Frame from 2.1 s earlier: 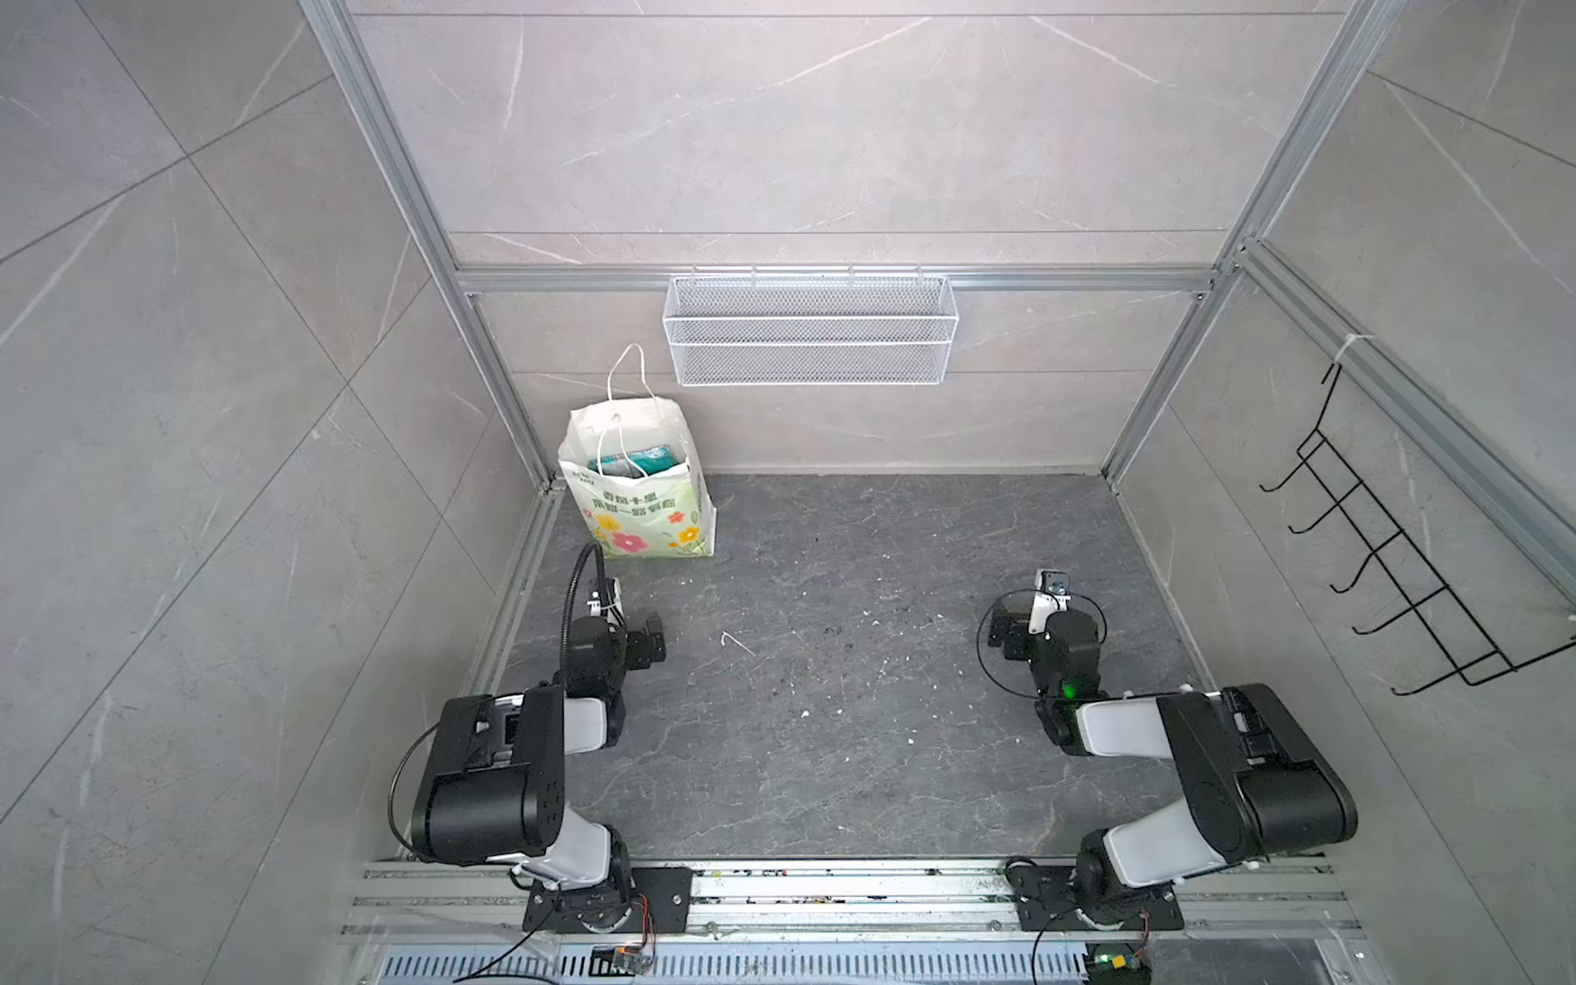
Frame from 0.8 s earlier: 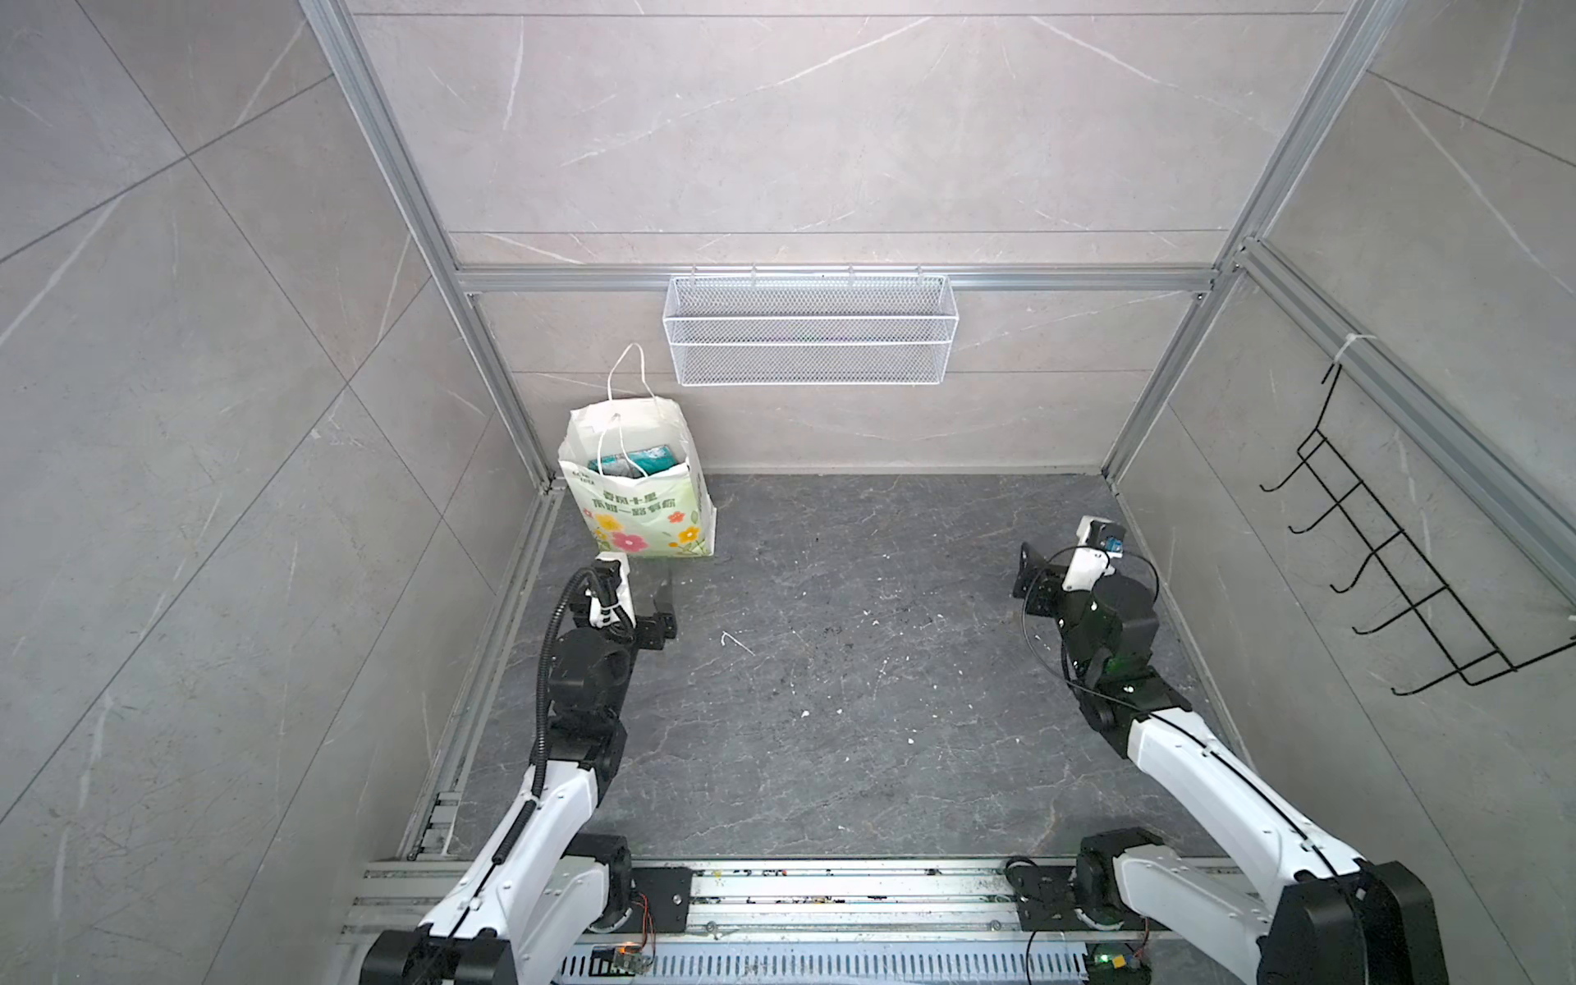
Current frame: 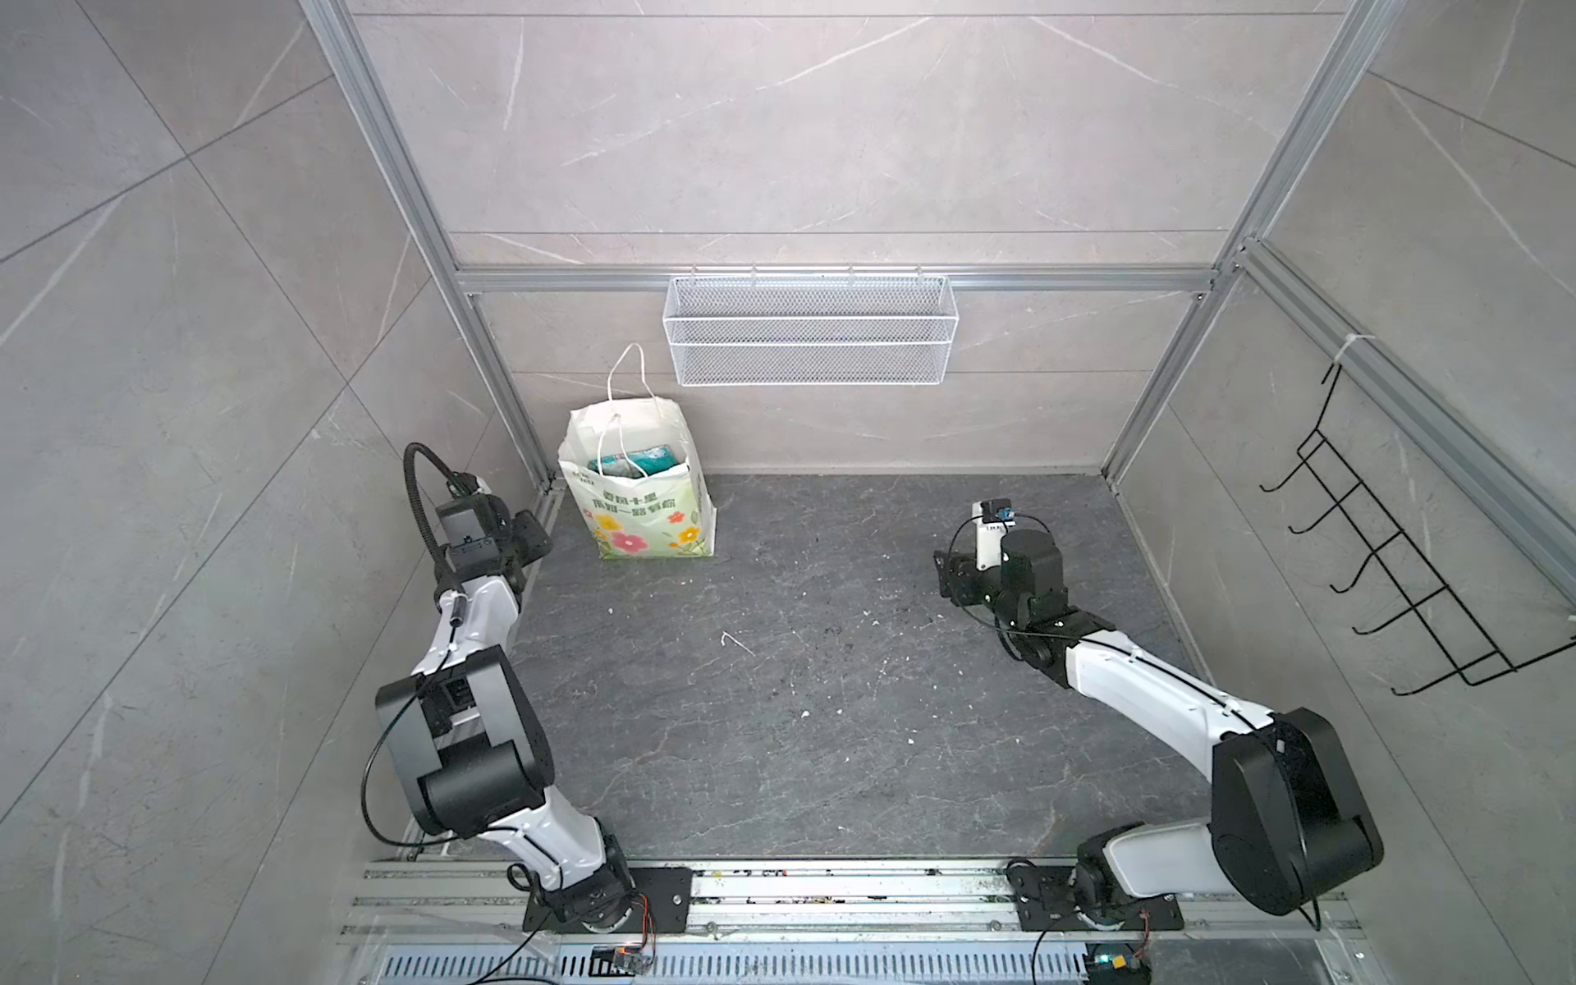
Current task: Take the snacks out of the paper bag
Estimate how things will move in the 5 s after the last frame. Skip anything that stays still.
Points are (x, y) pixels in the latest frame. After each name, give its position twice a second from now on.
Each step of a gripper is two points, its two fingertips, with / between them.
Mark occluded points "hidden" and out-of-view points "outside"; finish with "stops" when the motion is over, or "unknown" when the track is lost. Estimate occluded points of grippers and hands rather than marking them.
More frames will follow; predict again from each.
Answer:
floral paper bag: (638, 483) (638, 483) (638, 483) (639, 483) (653, 485) (699, 505) (756, 529) (805, 552) (862, 559) (879, 561) (879, 561)
teal snack pack: (640, 465) (640, 465) (640, 465) (644, 465) (655, 470) (704, 490) (761, 515) (805, 532) (852, 542) stops
robot's left gripper: (509, 538)/(538, 523) (515, 514)/(540, 500) (558, 500)/(572, 487) (593, 491)/(603, 478) (622, 490)/(631, 479) (660, 507)/(670, 498) (708, 527)/(722, 519) (739, 564)/(758, 557) (782, 579)/(804, 574) (756, 534)/(792, 533) (804, 386)/(842, 401)
robot's right gripper: (936, 555)/(976, 551) (915, 558)/(953, 550) (875, 564)/(911, 548) (866, 569)/(899, 550) (868, 568)/(902, 548) (878, 550)/(916, 534) (935, 517)/(984, 529) (949, 519)/(993, 536) (978, 522)/(1024, 541) (965, 506)/(1008, 512) (961, 528)/(999, 535)

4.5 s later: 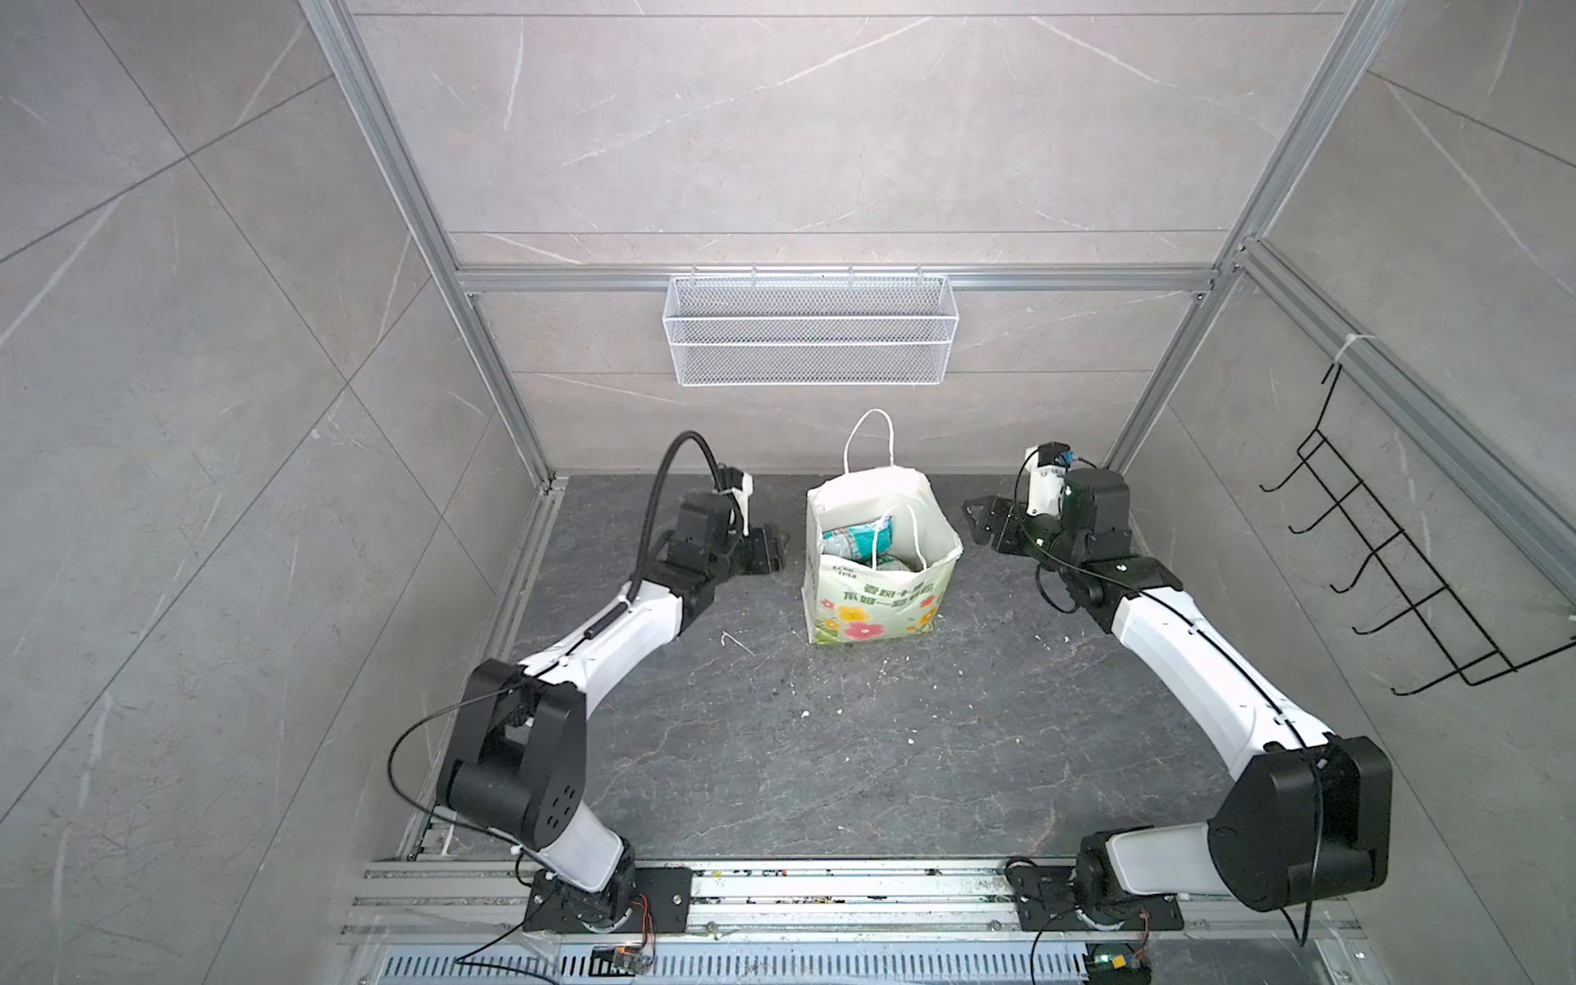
robot's left gripper: (756, 534)/(792, 533) (804, 386)/(842, 401) (836, 496)/(860, 510) (871, 529)/(900, 558) (869, 550)/(896, 582) (875, 566)/(880, 573) (872, 551)/(872, 552) (873, 513)/(879, 522) (871, 543)/(893, 579) (868, 576)/(879, 594) (867, 571)/(868, 572)
robot's right gripper: (965, 506)/(1008, 512) (961, 528)/(999, 535) (950, 543)/(986, 553) (946, 540)/(982, 550) (943, 536)/(978, 547) stops

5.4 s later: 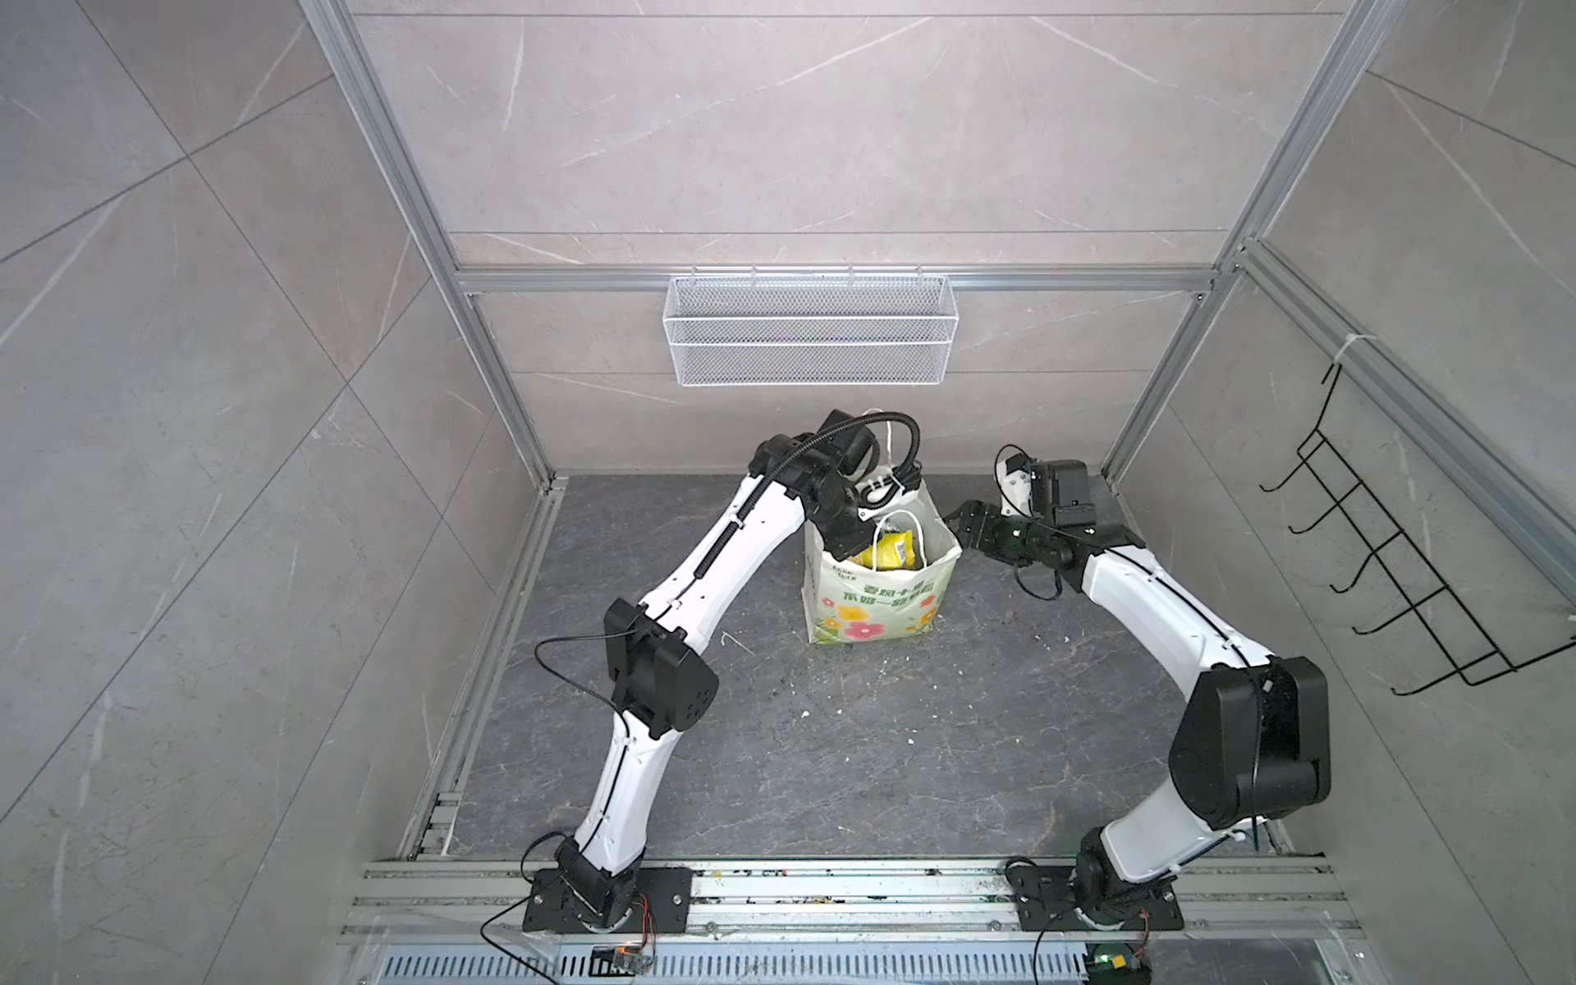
green and yellow snack packet: (886, 557) (877, 534) (877, 532) (882, 528) (887, 527) (887, 526) (882, 525) (863, 499) (853, 461) (759, 457) (705, 530)
robot's left gripper: (862, 539)/(863, 540) (858, 503)/(858, 504) (858, 502)/(859, 503) (861, 496)/(867, 505) (859, 488)/(876, 513) (873, 507)/(880, 517) (874, 502)/(875, 502) (867, 471)/(868, 472) (850, 441)/(850, 442) (698, 410)/(699, 410) (693, 517)/(694, 517)
robot's right gripper: (943, 524)/(978, 536) (945, 518)/(980, 530) (946, 520)/(981, 532) (946, 519)/(981, 531) (946, 519)/(981, 531) (946, 521)/(981, 533) (945, 521)/(981, 533) (945, 525)/(981, 538) (949, 518)/(985, 530) (959, 498)/(996, 508) (961, 530)/(995, 527)

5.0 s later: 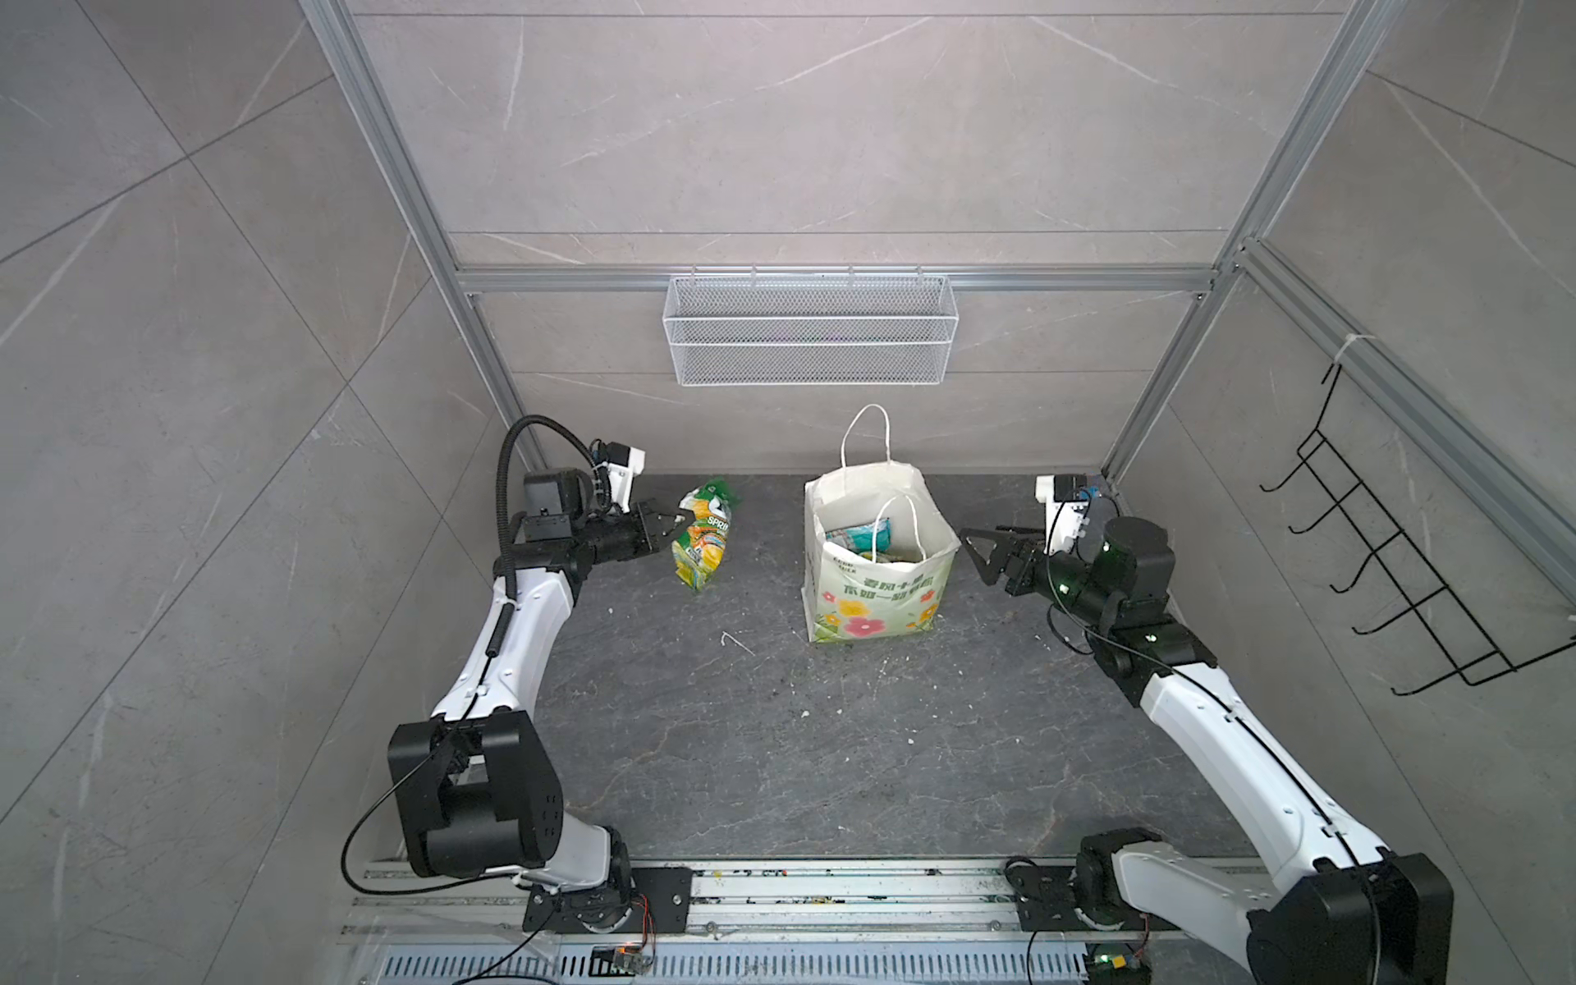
green and yellow snack packet: (702, 534) (699, 552) (731, 569) (721, 584) (721, 584) (721, 586) (676, 584) (648, 579) stops
robot's left gripper: (691, 517)/(692, 517) (694, 537)/(694, 537) (720, 552)/(721, 551) (675, 577)/(697, 565) (691, 547)/(742, 545) (701, 585)/(749, 588) (665, 584)/(709, 587) (637, 579)/(682, 590) (656, 492)/(708, 503) (828, 453)/(856, 483) (864, 517)/(885, 550)
robot's right gripper: (960, 533)/(994, 530) (946, 549)/(975, 545) (928, 558)/(957, 553) (933, 556)/(963, 547) (930, 557)/(962, 549) (928, 557)/(961, 550) (930, 549)/(964, 541) (931, 551)/(967, 544) (952, 509)/(993, 508) (955, 537)/(996, 544) (962, 548)/(1005, 555)

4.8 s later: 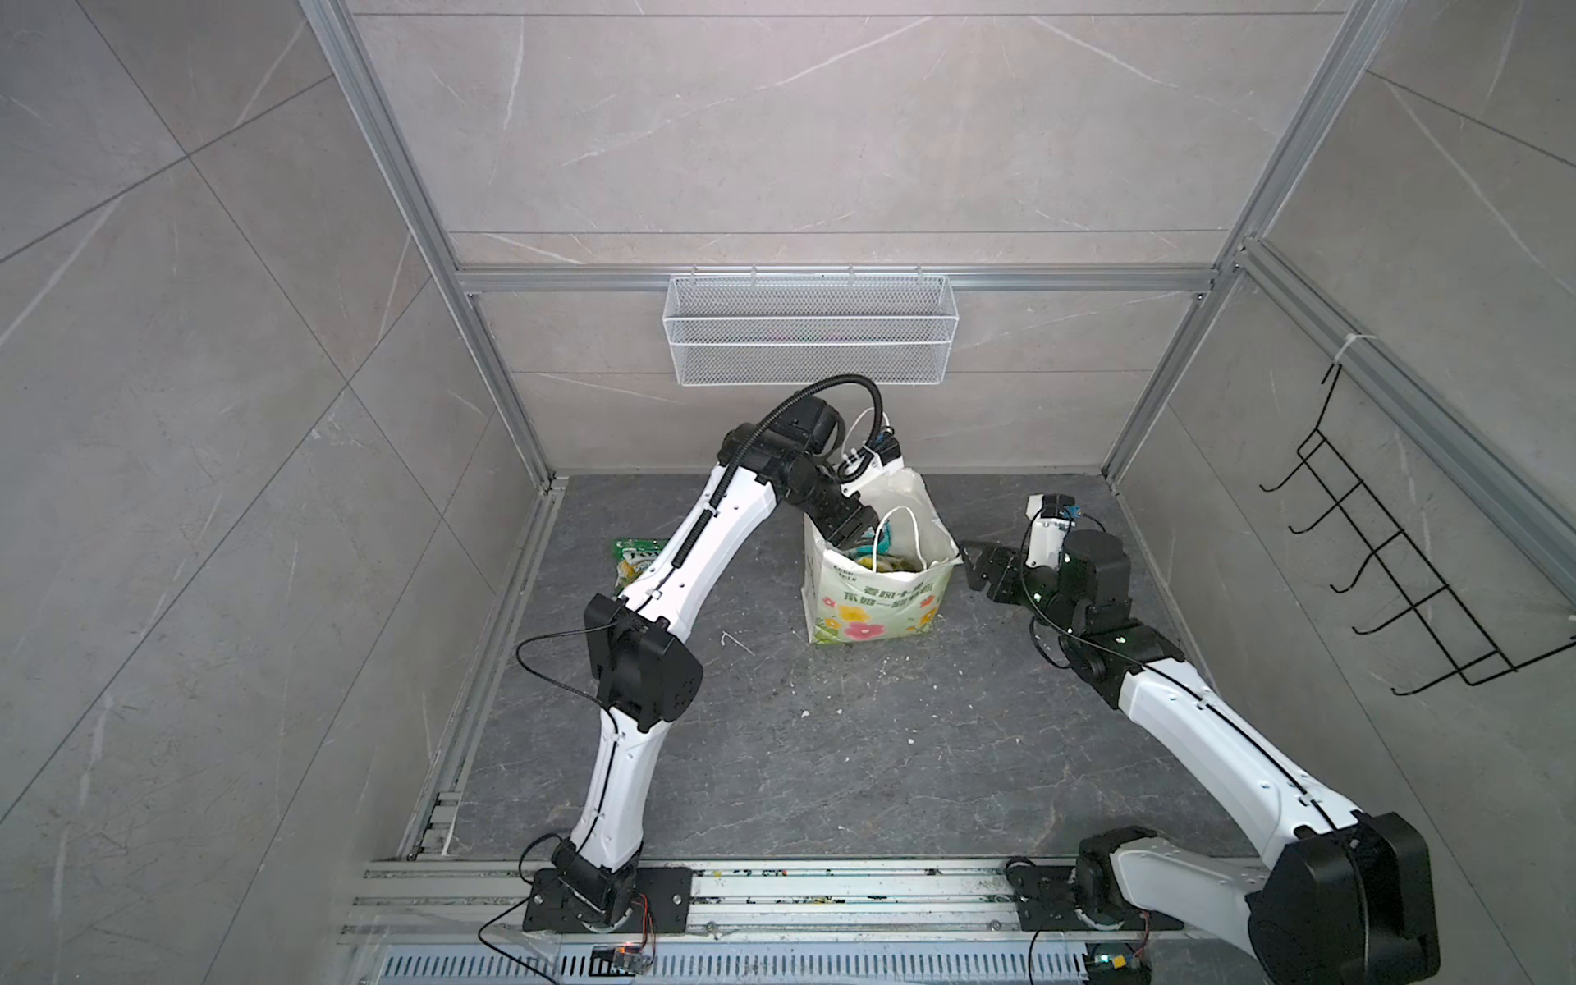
small yellow snack packet: (882, 566) (886, 571) (886, 571) (885, 569) (870, 547) (857, 523) (855, 512) (704, 502) (713, 548) (718, 576) (709, 580)
robot's left gripper: (858, 511)/(878, 539) (877, 534)/(897, 574) (872, 561)/(888, 595) (867, 567)/(870, 573) (867, 531)/(868, 533) (865, 510)/(865, 511) (845, 461)/(845, 462) (734, 440)/(735, 441) (715, 529)/(716, 529) (725, 548)/(728, 548) (712, 555)/(720, 557)

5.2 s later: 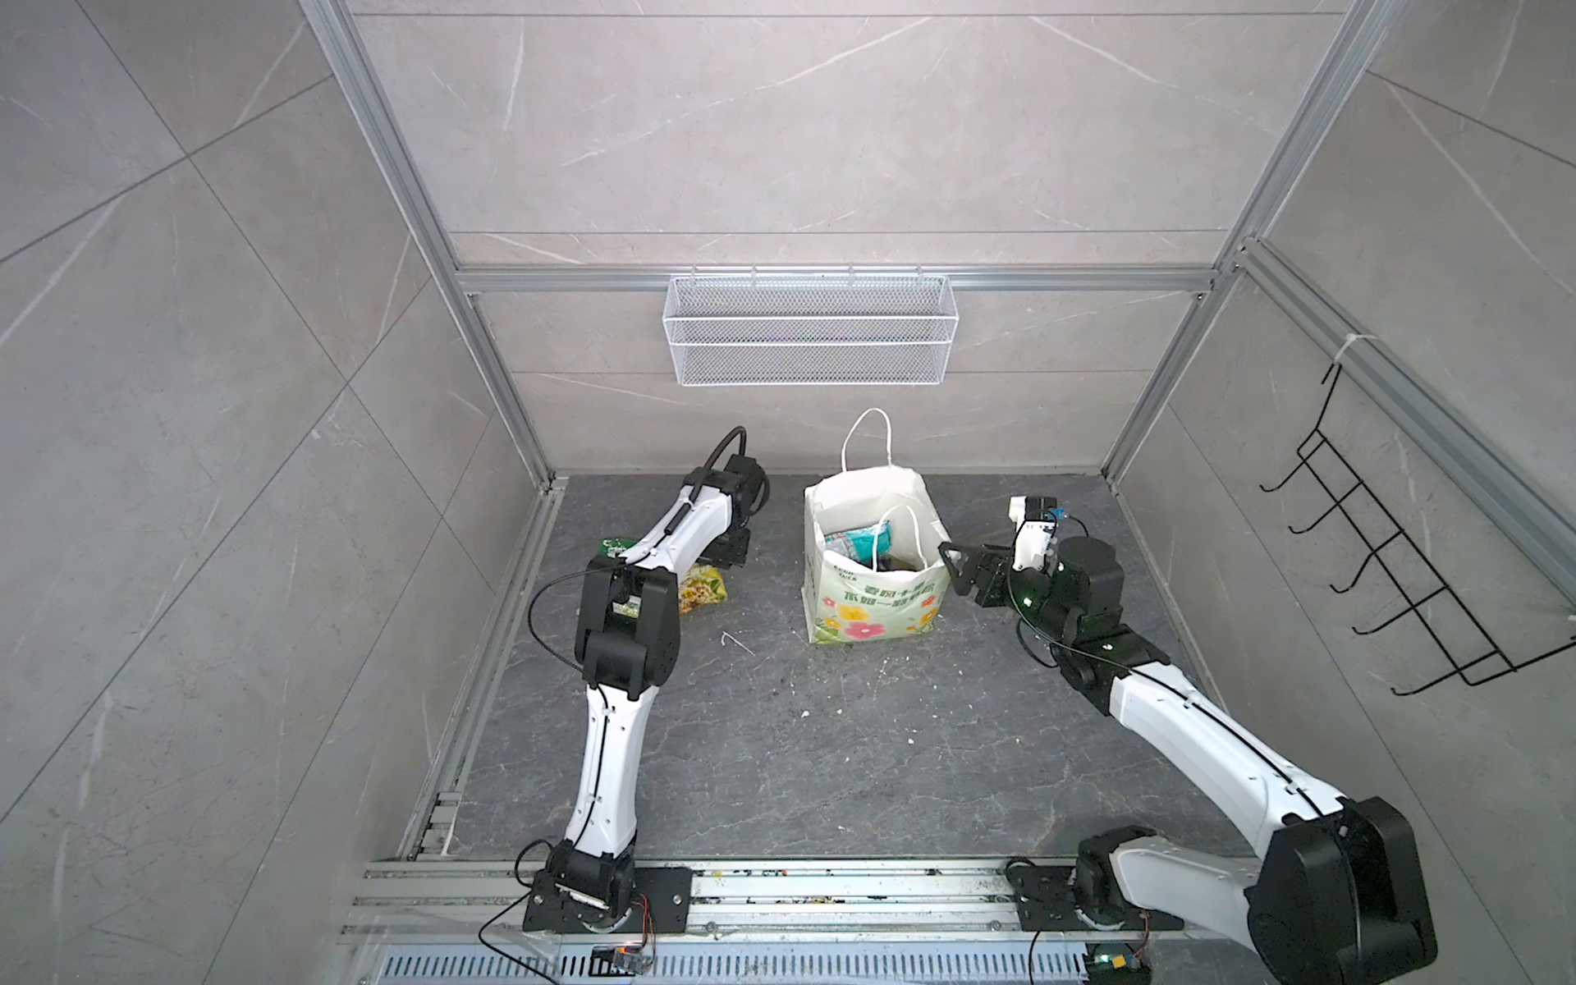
floral paper bag: (879, 559) (879, 559) (879, 559) (879, 559) (879, 559) (879, 559) (879, 559) (879, 559) (880, 557) (886, 539) (891, 522)
teal snack pack: (859, 544) (859, 544) (859, 544) (859, 544) (859, 544) (859, 544) (859, 544) (859, 544) (860, 543) (878, 526) (896, 510)
robot's left gripper: (699, 560)/(712, 563) (694, 556)/(725, 562) (693, 524)/(714, 522) (699, 564)/(716, 562) (701, 573)/(717, 571) (695, 563)/(719, 560) (784, 526)/(816, 544) (797, 522)/(827, 548) (798, 521)/(827, 548) (792, 522)/(822, 549) (788, 515)/(817, 539)
robot's right gripper: (942, 547)/(979, 548) (941, 546)/(979, 547) (941, 544)/(979, 545) (943, 546)/(982, 547) (952, 515)/(996, 515) (931, 459)/(972, 454) (904, 460)/(935, 446) (886, 480)/(905, 466) (887, 479)/(890, 477) (918, 469)/(919, 468) (950, 462)/(951, 462)

